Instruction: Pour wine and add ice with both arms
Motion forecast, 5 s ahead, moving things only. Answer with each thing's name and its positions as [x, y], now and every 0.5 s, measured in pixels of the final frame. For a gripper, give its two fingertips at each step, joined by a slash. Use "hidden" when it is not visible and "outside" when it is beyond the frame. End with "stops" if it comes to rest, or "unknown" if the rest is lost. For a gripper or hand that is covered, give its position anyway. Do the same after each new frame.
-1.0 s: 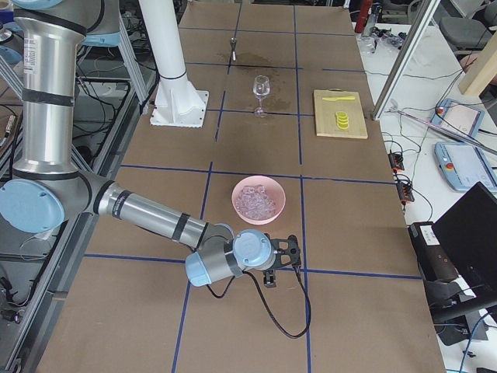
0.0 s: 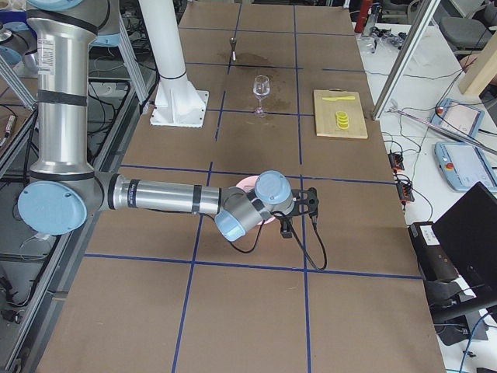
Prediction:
clear ice cube: hidden hidden hidden [255, 211] [257, 202] [264, 173] [270, 144] [267, 110] [260, 81] [261, 77] [262, 92]
robot's right gripper: [287, 202]/[288, 227] [274, 187]/[274, 209] [262, 184]/[262, 204] [259, 193]/[258, 210] [257, 198]/[256, 210] [258, 197]/[258, 202] [270, 152]/[270, 157] [267, 101]/[266, 105] [259, 74]/[258, 78] [260, 73]/[259, 77] [262, 80]/[258, 93]

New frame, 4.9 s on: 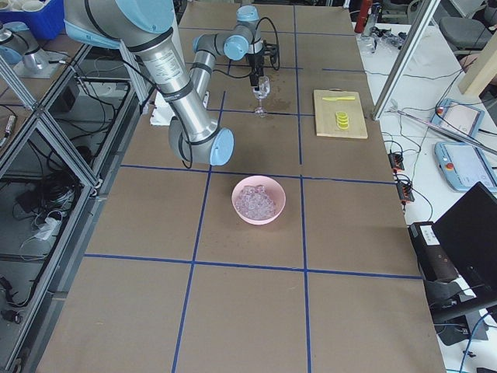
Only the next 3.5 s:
robot's left gripper: outside outside/[273, 1] stops
robot's right gripper: [260, 77]/[257, 90] [274, 104]/[273, 118] [283, 152]/[286, 168] [271, 187]/[274, 208] [261, 208]/[264, 231] [261, 220]/[264, 244] [264, 217]/[266, 241] [266, 215]/[268, 240]

